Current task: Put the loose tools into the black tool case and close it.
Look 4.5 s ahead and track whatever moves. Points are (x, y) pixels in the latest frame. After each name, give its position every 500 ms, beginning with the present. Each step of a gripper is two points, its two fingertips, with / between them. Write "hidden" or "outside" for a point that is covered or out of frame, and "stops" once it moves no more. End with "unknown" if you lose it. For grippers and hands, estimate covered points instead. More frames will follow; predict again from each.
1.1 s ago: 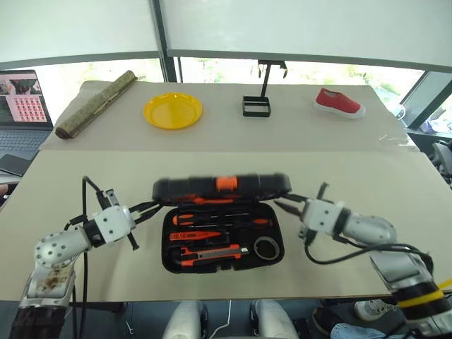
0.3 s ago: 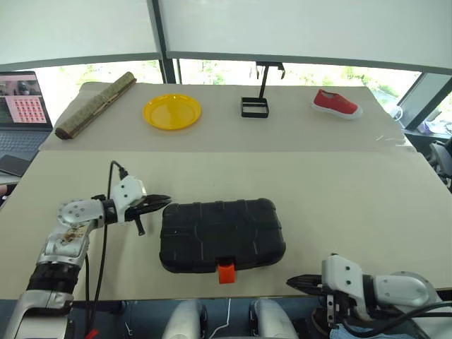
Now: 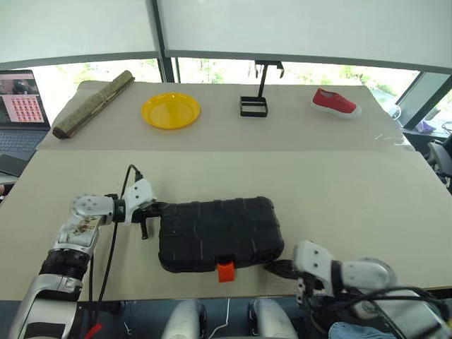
black tool case: (220, 235) (211, 215) (218, 212) (215, 211) (213, 210) (211, 210) (210, 211) (209, 211) (207, 212) (206, 213)
left gripper: (172, 205)/(172, 208) (160, 213)/(160, 216) (177, 184)/(177, 186) (190, 188)/(190, 191) (204, 192)/(204, 195) (212, 196)/(212, 198) (211, 197)/(211, 199) (210, 197)/(210, 199) (208, 194)/(208, 198) (195, 192)/(199, 206)
right gripper: (264, 266)/(264, 268) (251, 222)/(251, 225) (262, 237)/(262, 239) (252, 235)/(252, 237) (242, 234)/(242, 236) (235, 230)/(235, 233) (235, 230)/(235, 232) (235, 233)/(235, 235) (233, 229)/(233, 232) (252, 224)/(247, 237)

